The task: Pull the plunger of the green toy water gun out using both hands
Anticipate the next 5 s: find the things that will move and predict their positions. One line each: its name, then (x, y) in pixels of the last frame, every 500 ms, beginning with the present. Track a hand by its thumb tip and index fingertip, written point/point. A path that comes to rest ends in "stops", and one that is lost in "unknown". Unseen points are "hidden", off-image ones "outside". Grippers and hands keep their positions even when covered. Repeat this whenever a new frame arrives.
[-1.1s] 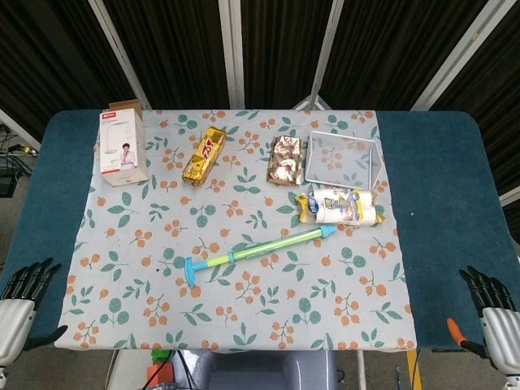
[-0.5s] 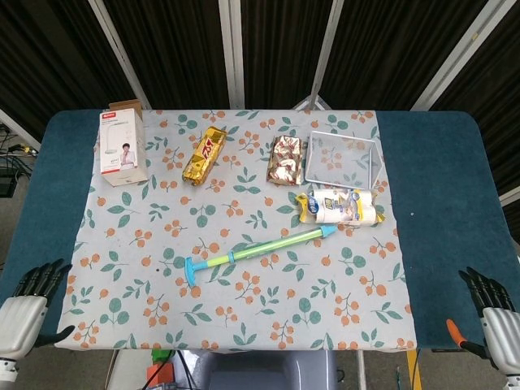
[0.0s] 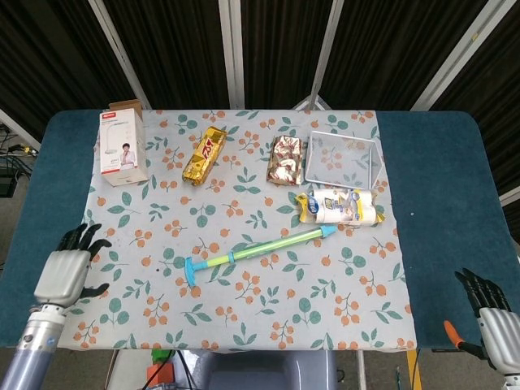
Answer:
green and blue toy water gun: (258, 250) (258, 250) (258, 250) (258, 250) (258, 253) (249, 258) (236, 256) stops
left robot hand: (108, 285)/(110, 245) (168, 265)/(169, 237) (199, 269)/(201, 247) (205, 274)/(206, 256) (201, 273)/(202, 260) (185, 266)/(187, 257) (172, 260)/(174, 252) (170, 259)/(172, 250) stops
right robot hand: (446, 322)/(455, 272) (444, 321)/(454, 272) (442, 321)/(452, 271) (442, 320)/(452, 271) (442, 320)/(453, 271) (442, 319)/(453, 271) (412, 311)/(417, 262) (359, 297)/(357, 250) (303, 282)/(297, 239) (298, 274)/(293, 243) (300, 271)/(296, 248)

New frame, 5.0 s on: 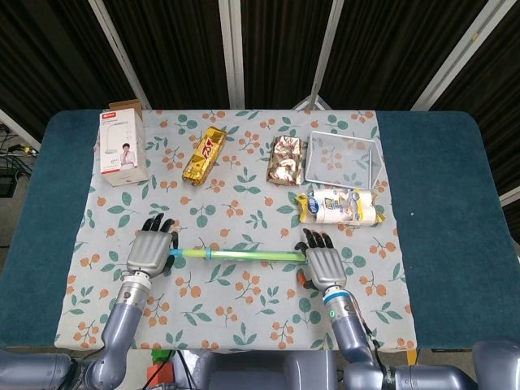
green and blue toy water gun: (238, 255) (238, 256) (238, 259) (240, 257) (243, 257) (246, 257) (248, 256) (246, 253) (244, 252) (245, 252) (248, 261)
left robot hand: (173, 257)/(175, 248) (173, 256)/(175, 247) (172, 258)/(174, 249) (170, 260)/(172, 251) (166, 261)/(167, 253) (158, 262)/(160, 253) (148, 263)/(149, 254) (132, 261)/(133, 252) (124, 260)/(126, 251) (121, 260)/(123, 251) (120, 275)/(128, 219)
right robot hand: (300, 271)/(296, 248) (300, 270)/(298, 255) (304, 269)/(301, 258) (315, 264)/(310, 253) (325, 261)/(322, 251) (338, 261)/(335, 250) (348, 259)/(344, 249) (358, 258)/(354, 246) (359, 256)/(357, 246) (359, 255)/(361, 245) (365, 253)/(366, 214)

